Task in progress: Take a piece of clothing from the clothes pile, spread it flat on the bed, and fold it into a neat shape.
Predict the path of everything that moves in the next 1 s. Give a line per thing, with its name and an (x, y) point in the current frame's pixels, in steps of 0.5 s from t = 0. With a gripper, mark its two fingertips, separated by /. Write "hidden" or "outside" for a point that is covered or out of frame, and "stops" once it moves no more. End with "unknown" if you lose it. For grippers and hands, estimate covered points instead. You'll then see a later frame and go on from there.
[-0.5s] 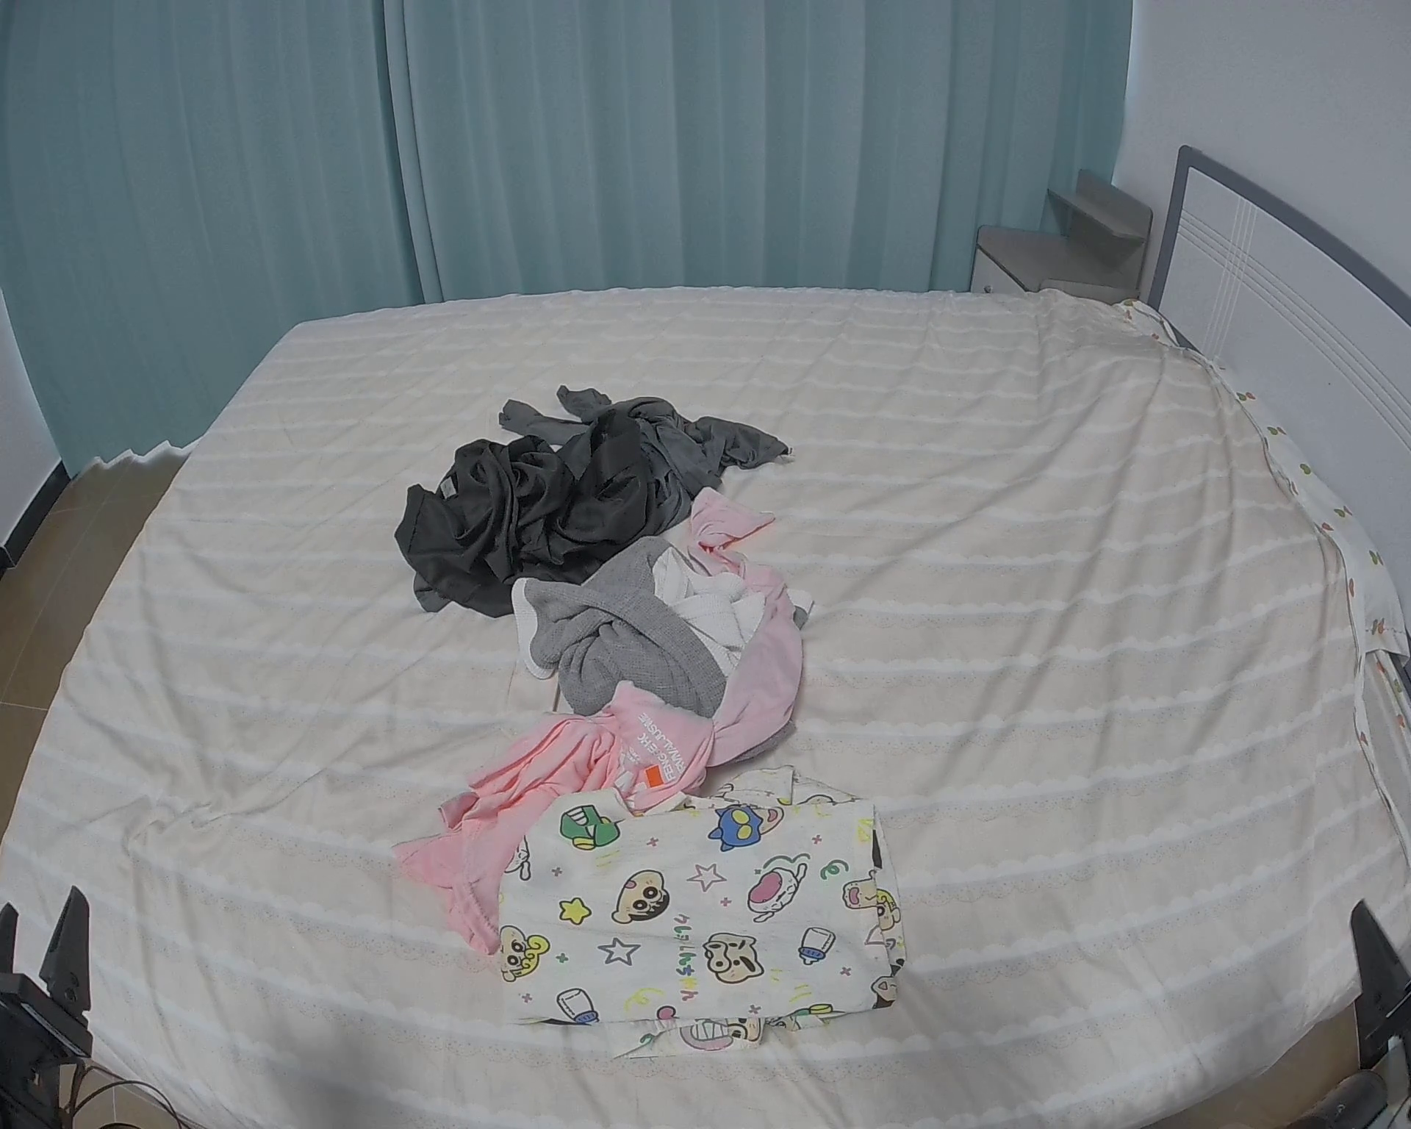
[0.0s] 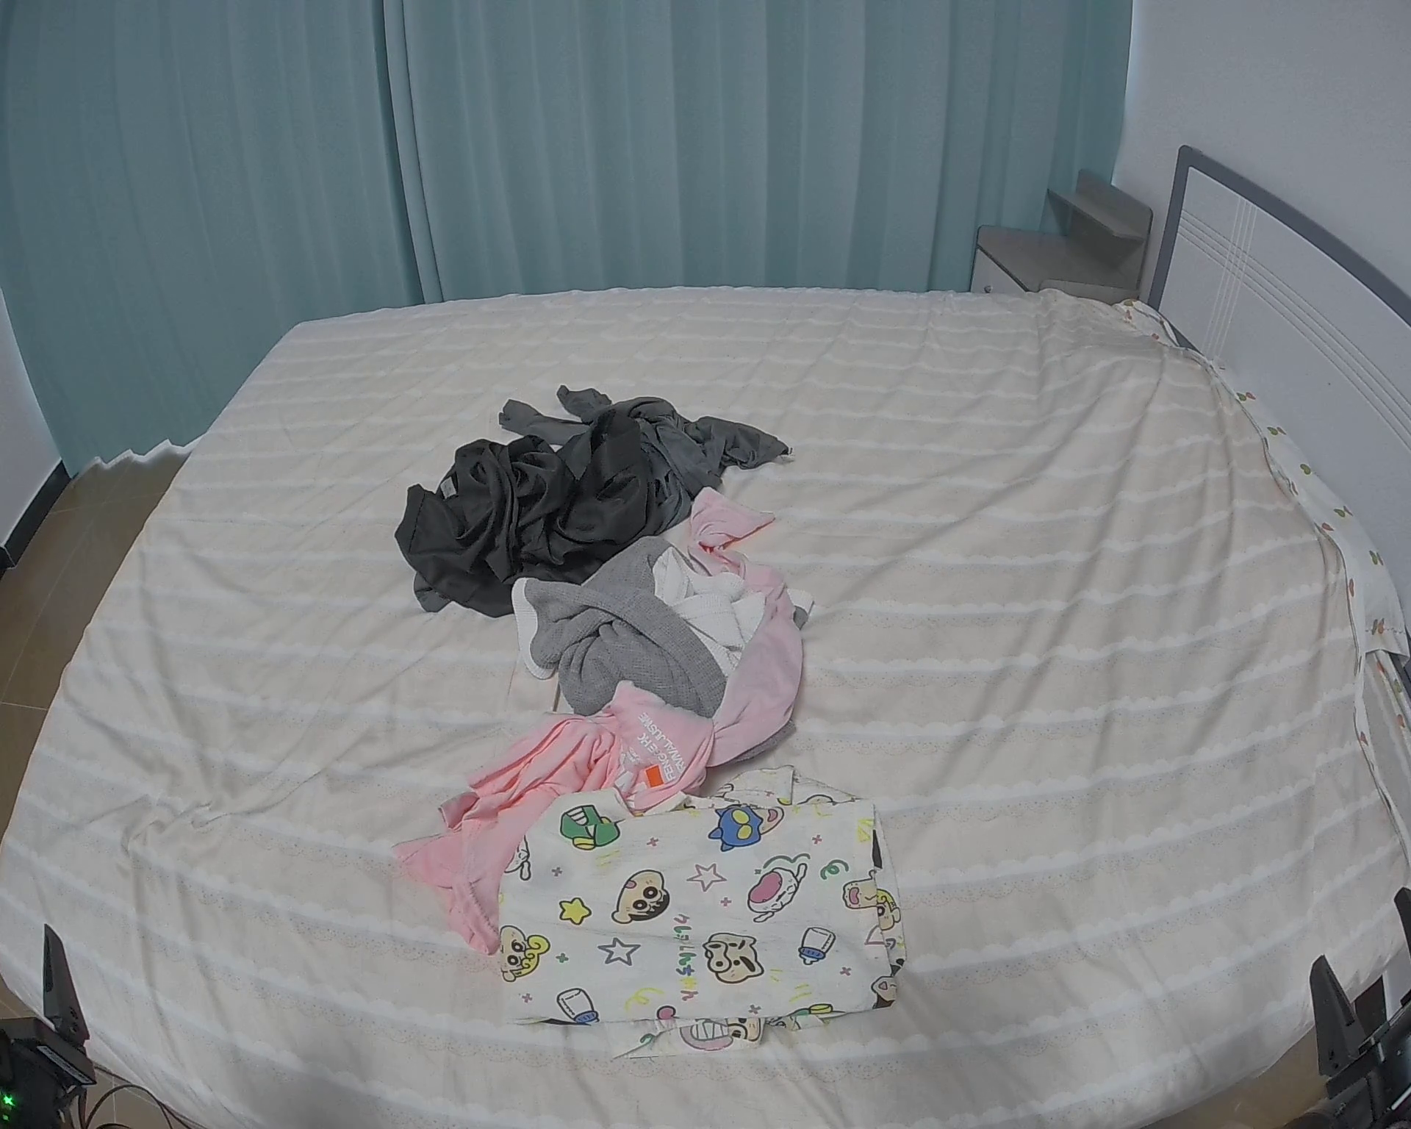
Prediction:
robot's left gripper: outside/(58, 940) (57, 944)/(146, 988) (63, 946)/(163, 1002)

